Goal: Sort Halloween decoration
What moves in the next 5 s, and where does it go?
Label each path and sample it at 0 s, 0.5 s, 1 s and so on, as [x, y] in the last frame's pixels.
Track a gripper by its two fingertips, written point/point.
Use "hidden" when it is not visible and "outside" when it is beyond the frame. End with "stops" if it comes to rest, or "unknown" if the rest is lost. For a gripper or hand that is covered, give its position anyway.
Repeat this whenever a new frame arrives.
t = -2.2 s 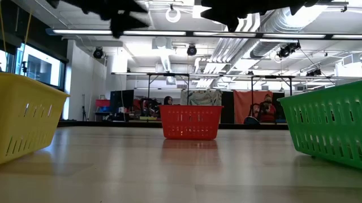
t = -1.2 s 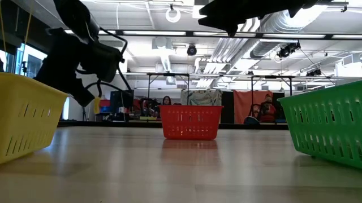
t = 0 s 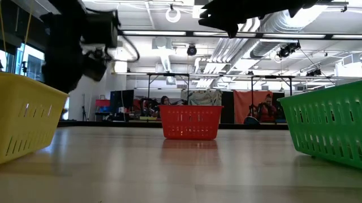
robot's left gripper: [59, 115]/[59, 114] [153, 20]/[153, 19] [159, 1]/[159, 0] [166, 3]/[166, 1] [230, 31]/[231, 30] [361, 3]/outside outside [320, 40]/[337, 17] [188, 42]/[189, 40] outside outside
robot's right gripper: [199, 14]/[199, 23] outside outside outside outside outside outside/[215, 0] outside outside outside/[222, 4] outside/[226, 1]

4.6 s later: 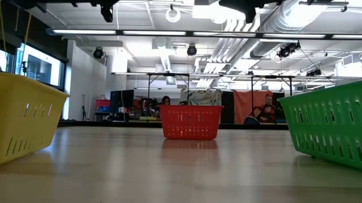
robot's left gripper: outside outside outside [133, 6]/[133, 6] [116, 34]/[116, 34] [114, 50]/[114, 50] [113, 57]/[113, 57] [99, 65]/[99, 65] [96, 50]/[96, 50] stops
robot's right gripper: outside/[220, 4] [228, 4]/[228, 4] outside [232, 10]/[232, 10] [248, 11]/[248, 11] [262, 36]/[262, 36] [269, 56]/[269, 56] [274, 77]/[274, 77] [280, 46]/[280, 46] [279, 48]/[279, 48] [280, 54]/[280, 54]

